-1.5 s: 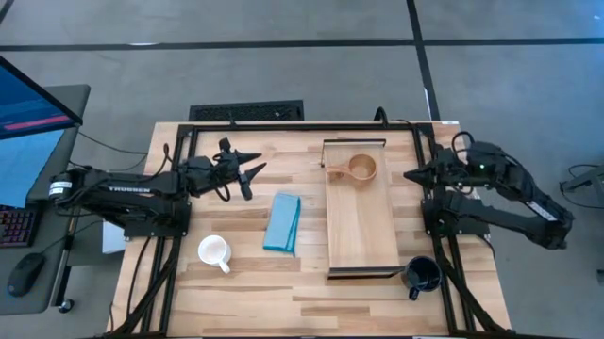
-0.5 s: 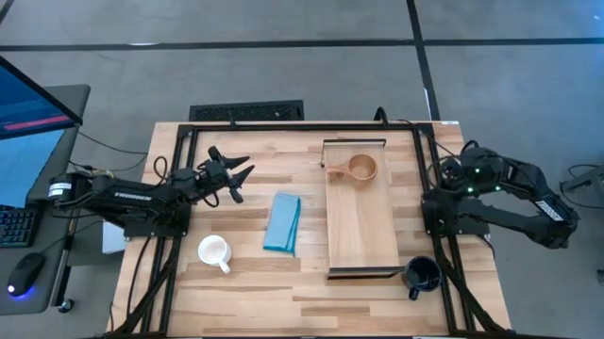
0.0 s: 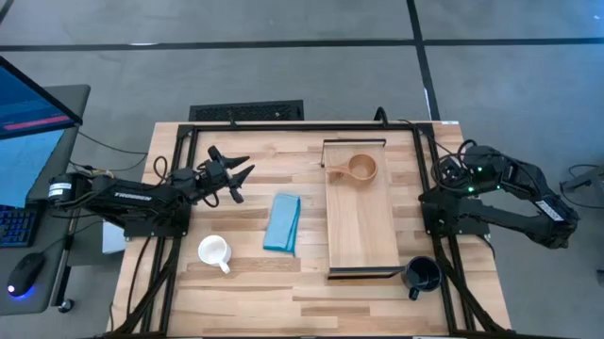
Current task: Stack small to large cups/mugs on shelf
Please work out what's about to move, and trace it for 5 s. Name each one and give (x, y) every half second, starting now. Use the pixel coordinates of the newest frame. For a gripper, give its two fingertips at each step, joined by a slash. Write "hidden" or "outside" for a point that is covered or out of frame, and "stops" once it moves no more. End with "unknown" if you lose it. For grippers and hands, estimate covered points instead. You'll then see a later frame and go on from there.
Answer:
robot's right gripper: (418, 199)/(419, 197) (418, 200)/(419, 195) (414, 193)/(414, 186) (421, 196)/(419, 188) (425, 199)/(423, 192) (441, 190)/(439, 183) (446, 187)/(446, 182) (444, 188)/(444, 185) (428, 197)/(427, 194) (427, 213)/(427, 210) (424, 222)/(424, 221)

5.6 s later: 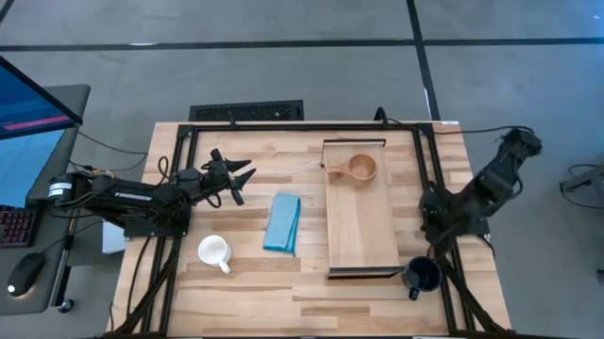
robot's right gripper: (422, 230)/(422, 229) (424, 243)/(425, 241) (426, 246)/(426, 245) (428, 250)/(430, 246) (426, 256)/(428, 248) (424, 257)/(427, 246) (427, 260)/(433, 249) (427, 264)/(433, 252) stops

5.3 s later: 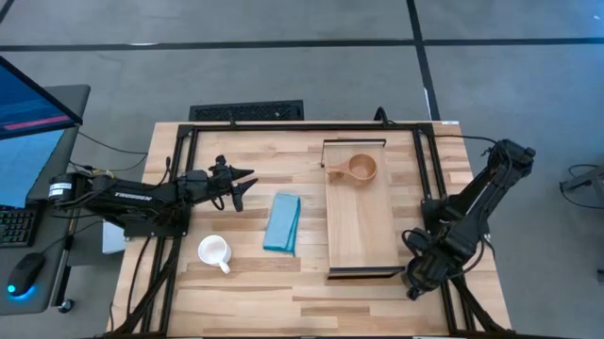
dark blue mug: (421, 275) (421, 275) (423, 275) (427, 274) (432, 267) (434, 257) (425, 247) (416, 237) (398, 224) (379, 205) (368, 204)
robot's right gripper: (426, 265)/(433, 254) (428, 265)/(432, 259) (430, 263)/(431, 262) (434, 268)/(436, 267) (445, 261)/(446, 259) (452, 247)/(453, 246) (442, 239)/(443, 238) (436, 229)/(437, 228) (415, 219)/(416, 219) (391, 197)/(393, 196) (382, 201)/(384, 201)

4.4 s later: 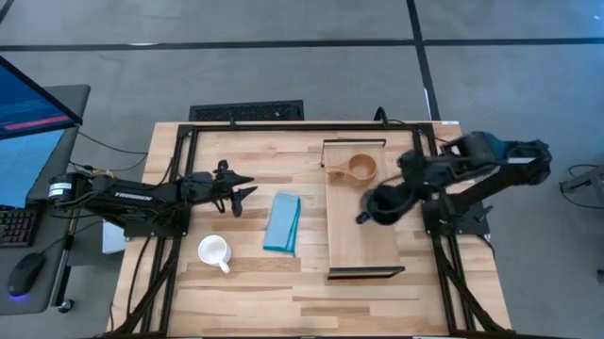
dark blue mug: (382, 205) (368, 204) (365, 203) (362, 204) (358, 205) stops
robot's right gripper: (398, 200)/(399, 199) (383, 199)/(385, 199) (382, 202)/(384, 202) (377, 204)/(379, 204) (374, 205)/(375, 204) (371, 205)/(379, 205) (372, 206)/(380, 205) (373, 210)/(380, 209) (372, 205)/(379, 205) (375, 202)/(381, 201) (390, 167)/(392, 166)

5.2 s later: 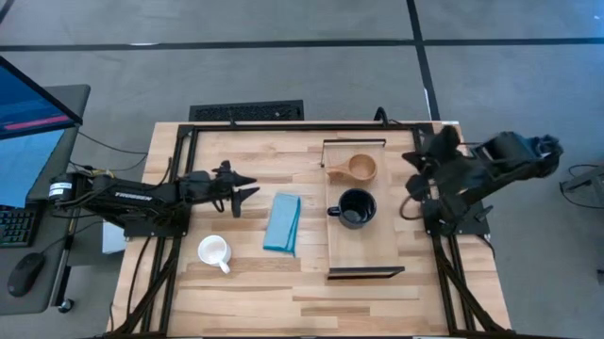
robot's right gripper: (404, 157)/(404, 157) (393, 186)/(393, 185) (393, 191)/(393, 191) (402, 180)/(402, 180) (394, 177)/(394, 177) (391, 170)/(391, 170) (386, 163)/(386, 163) (390, 156)/(390, 156) stops

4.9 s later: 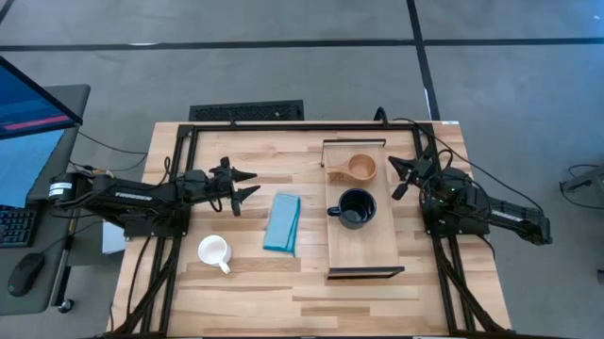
robot's left gripper: (258, 175)/(261, 185) (258, 176)/(261, 186) (259, 170)/(260, 181) (257, 175)/(259, 187) (242, 191)/(246, 200) (240, 219)/(243, 229) (211, 235)/(219, 240) (200, 241)/(211, 244) (198, 247)/(208, 251) (197, 249)/(208, 251) (196, 244)/(208, 245)

